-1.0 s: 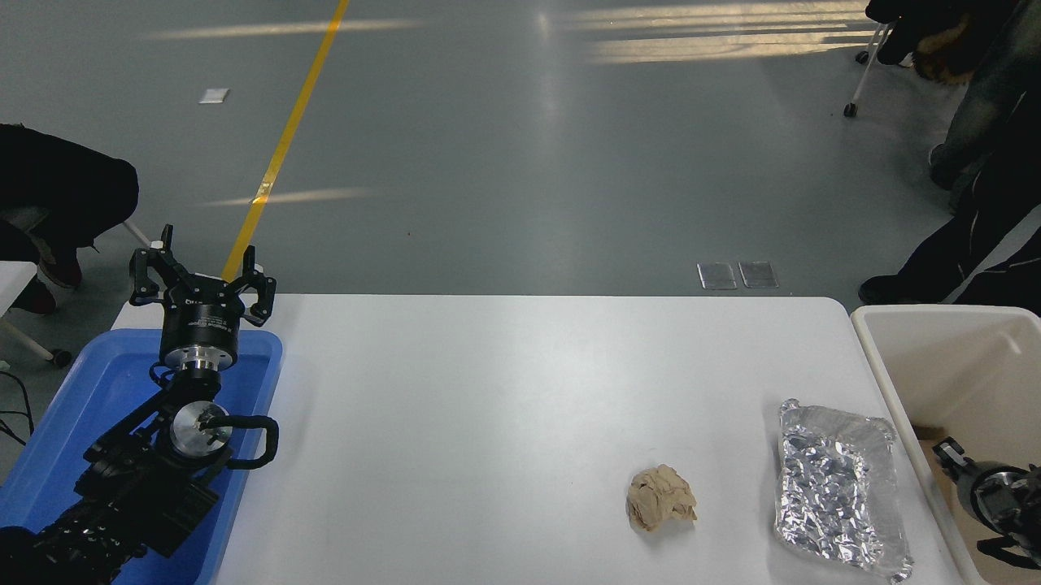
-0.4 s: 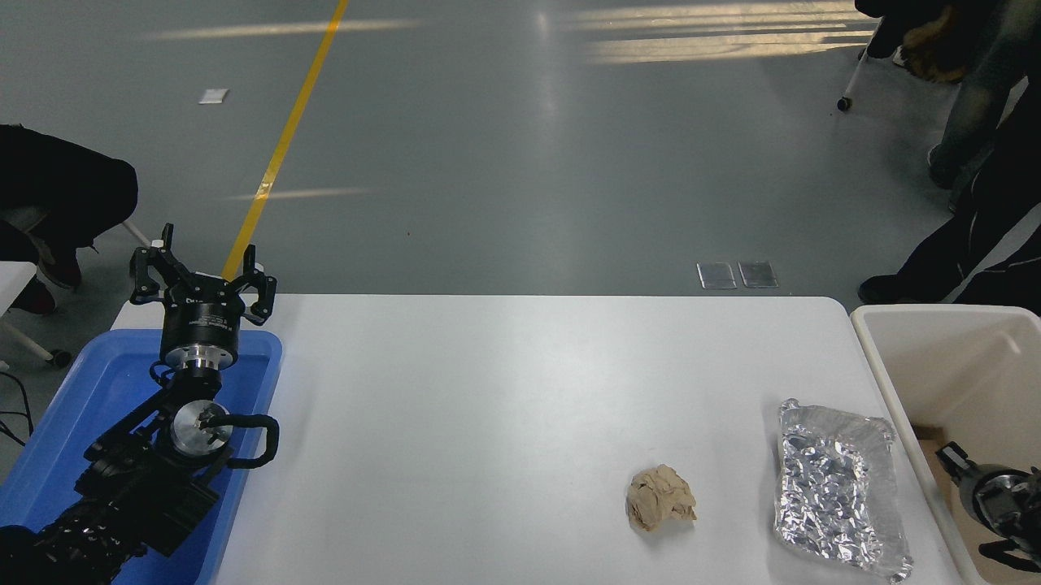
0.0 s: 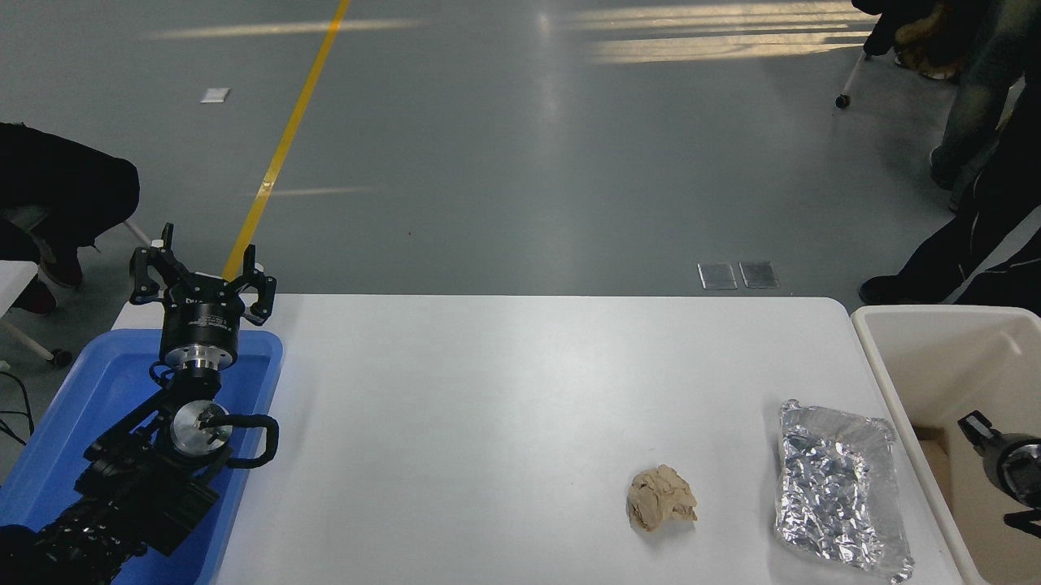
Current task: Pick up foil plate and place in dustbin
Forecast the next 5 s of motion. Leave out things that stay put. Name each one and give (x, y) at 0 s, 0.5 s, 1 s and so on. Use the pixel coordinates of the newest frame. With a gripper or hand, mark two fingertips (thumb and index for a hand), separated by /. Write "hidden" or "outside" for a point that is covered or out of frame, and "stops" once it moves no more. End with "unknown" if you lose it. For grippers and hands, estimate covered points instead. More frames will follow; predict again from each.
crinkled foil plate: (838, 489) (838, 489) (838, 489) (838, 489) (838, 489) (838, 489) (838, 489) (838, 489) (842, 488) (865, 475) (888, 437)
robot's right gripper: (973, 440)/(999, 468) (945, 363)/(995, 419) (801, 325)/(872, 366) (757, 310)/(850, 336) (795, 302)/(895, 331) (934, 398)/(1024, 443) (902, 499)/(973, 538) (885, 504)/(952, 534) (889, 520)/(889, 520) (898, 521)/(898, 521) (937, 475)/(937, 475)

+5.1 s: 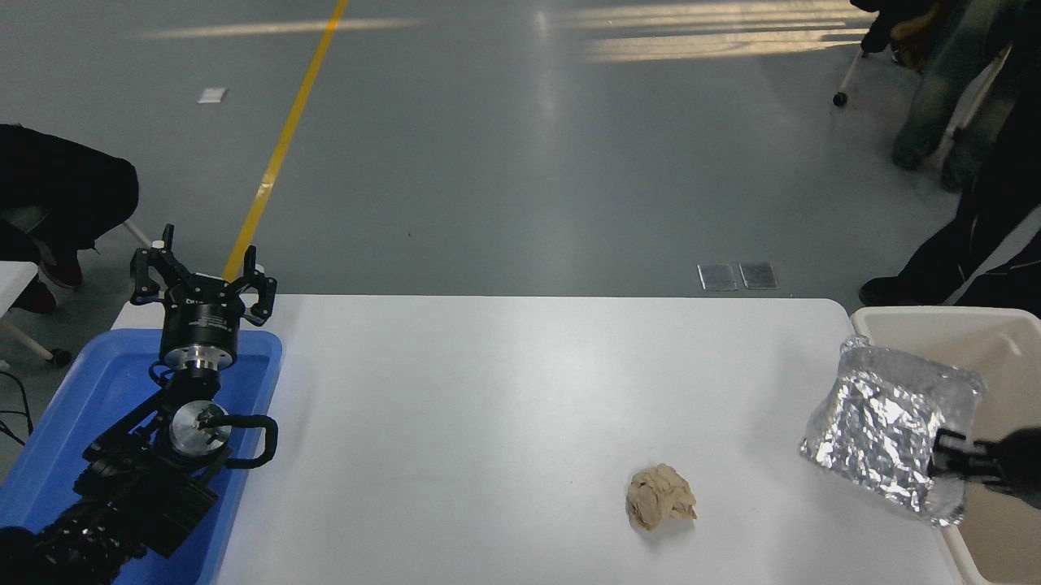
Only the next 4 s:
crinkled foil plate: (893, 429) (875, 308) (860, 260) (919, 269) (981, 358) (975, 437) (930, 500) (934, 523) (934, 523)
human hand: outside outside outside (18, 159)/(34, 184) (18, 185)/(24, 204) (36, 221)/(42, 231) (55, 255)/(66, 264) (46, 252)/(59, 262) (47, 253)/(61, 265)
robot's right gripper: (940, 458)/(940, 458) (931, 340)/(931, 340) (903, 296)/(903, 296) (972, 316)/(972, 316) (1033, 395)/(1033, 395) outside (1028, 409)/outside (902, 302)/(966, 345) (782, 297)/(862, 330)

